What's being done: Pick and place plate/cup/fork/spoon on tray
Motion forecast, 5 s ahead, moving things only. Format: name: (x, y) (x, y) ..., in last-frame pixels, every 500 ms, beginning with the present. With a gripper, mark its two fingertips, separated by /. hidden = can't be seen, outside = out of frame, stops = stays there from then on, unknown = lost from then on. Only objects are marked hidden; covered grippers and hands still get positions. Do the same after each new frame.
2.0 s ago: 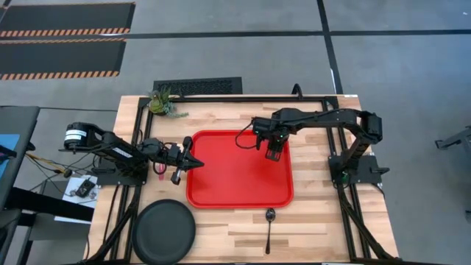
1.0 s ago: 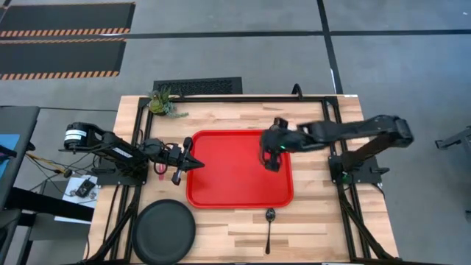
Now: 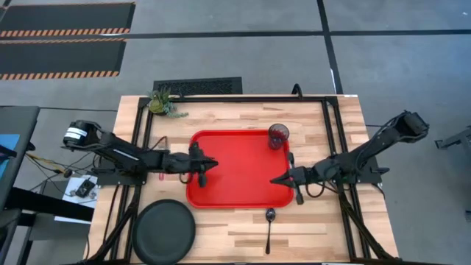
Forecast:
pink-handled fork: (162, 159) (162, 159) (162, 159) (162, 159) (162, 160) (167, 158) (187, 160) (199, 162) (197, 164) stops
robot's left gripper: (218, 163)/(218, 164) (181, 160)/(184, 162) (165, 158)/(167, 160) (158, 159)/(164, 162) (163, 161)/(165, 162) (169, 160)/(170, 160) (200, 159)/(201, 159) (200, 161)/(202, 161) (197, 165)/(199, 165) stops
robot's right gripper: (271, 182)/(270, 182) (273, 188)/(273, 188) (278, 200)/(278, 199) (279, 201)/(278, 200) (279, 201)/(278, 200) (278, 200)/(278, 200) (271, 185)/(271, 184) (271, 185)/(271, 184) (273, 189)/(273, 188) stops

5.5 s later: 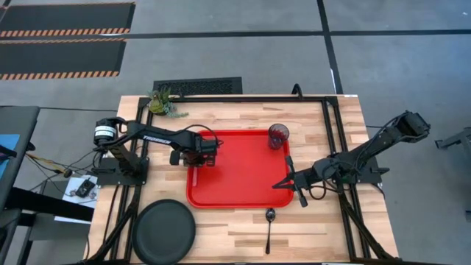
dark round plate: (163, 232) (163, 232) (163, 232) (163, 232) (163, 232) (163, 232) (163, 232) (164, 229) (166, 225) (160, 223) (180, 179)
robot's left gripper: (196, 165)/(197, 165) (194, 165)/(199, 165) (195, 158)/(199, 159) (195, 175)/(197, 177) (180, 223)/(181, 226) (184, 236)/(187, 245) (187, 240)/(192, 249) (187, 243)/(193, 251) (184, 248)/(185, 249) (175, 246)/(175, 246) (191, 204)/(191, 204)

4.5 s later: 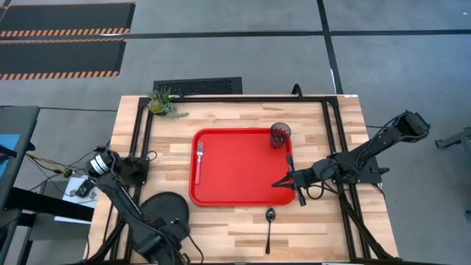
dark round plate: (160, 223) (180, 179) (217, 169) (241, 163) (243, 162) (242, 163) (244, 162) (246, 162) stops
robot's left gripper: (175, 246)/(175, 246) (191, 204)/(191, 204) (231, 187)/(231, 187) (242, 190)/(242, 190) (243, 187)/(243, 187) (245, 189)/(245, 189) (247, 188)/(247, 188) (250, 190)/(250, 190) (250, 190)/(251, 191) (249, 190)/(249, 194) (248, 186)/(248, 191)
robot's right gripper: (272, 187)/(272, 186) (272, 187)/(272, 186) (274, 189)/(274, 188) (282, 190)/(282, 190) stops

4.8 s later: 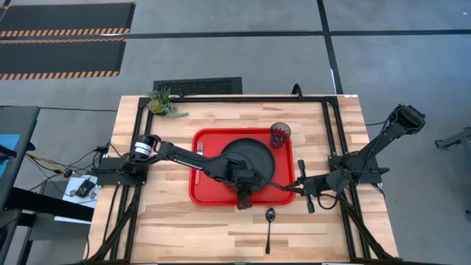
black spoon: (269, 230) (269, 230) (269, 230) (269, 230) (269, 230) (267, 231) (264, 225) (256, 207) (242, 184) (228, 164) (222, 161)
robot's left gripper: (249, 188)/(250, 193) (251, 193)/(251, 196) (246, 200)/(246, 200) (222, 182)/(222, 182) (217, 183)/(217, 183) (217, 184)/(217, 184) (217, 185)/(217, 185) (216, 192)/(215, 193) (220, 173)/(221, 182) (217, 159)/(222, 171) (215, 152)/(221, 164)
robot's right gripper: (282, 190)/(282, 190) (282, 192)/(282, 192) (281, 194)/(280, 194) (275, 212)/(276, 210) (272, 220)/(276, 213) (266, 216)/(268, 211) (264, 217)/(264, 216) (259, 211)/(259, 211) (247, 161)/(247, 161) (235, 148)/(235, 148) (230, 147)/(231, 147)

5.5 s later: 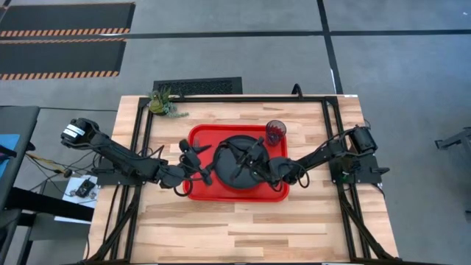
black spoon: (216, 158) (216, 153) (211, 155) (209, 154) (210, 154) (210, 155) (209, 155) stops
robot's left gripper: (212, 145)/(220, 156) (209, 142)/(216, 150) (207, 141)/(213, 148) (205, 142)/(211, 148) (206, 144)/(214, 152) (204, 145)/(212, 153) (205, 146)/(212, 153) (209, 150)/(210, 150) (212, 153)/(212, 153) (208, 157)/(208, 157) (211, 154)/(211, 154)
robot's right gripper: (228, 144)/(228, 144) (227, 141)/(227, 141) (220, 144)/(220, 144) (222, 140)/(222, 140) (222, 139)/(222, 139) (222, 145)/(222, 145) (222, 142)/(222, 142) (221, 143)/(221, 143) (220, 145)/(223, 143) (245, 148)/(248, 145) (254, 164)/(254, 163)

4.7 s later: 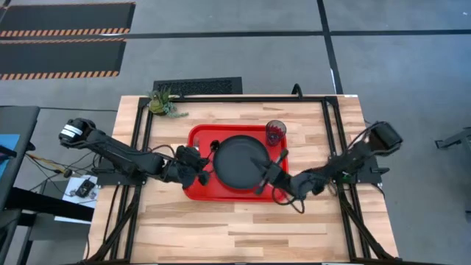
robot's left gripper: (209, 159)/(209, 159) (209, 151)/(209, 151) (207, 157)/(207, 157) (205, 157)/(206, 157) (207, 160)/(207, 160) (206, 159)/(207, 159) (205, 159)/(207, 159) (203, 160)/(203, 160) (179, 170)/(179, 170) (185, 174)/(185, 174) (187, 182)/(187, 182)
robot's right gripper: (251, 156)/(251, 156) (257, 164)/(257, 164) (267, 166)/(267, 166) (267, 169)/(267, 168) (267, 169)/(267, 169) (267, 171)/(267, 170) (267, 171)/(267, 170) (269, 174)/(269, 174) (291, 183)/(291, 183) (295, 181)/(295, 181) (291, 183)/(291, 183)

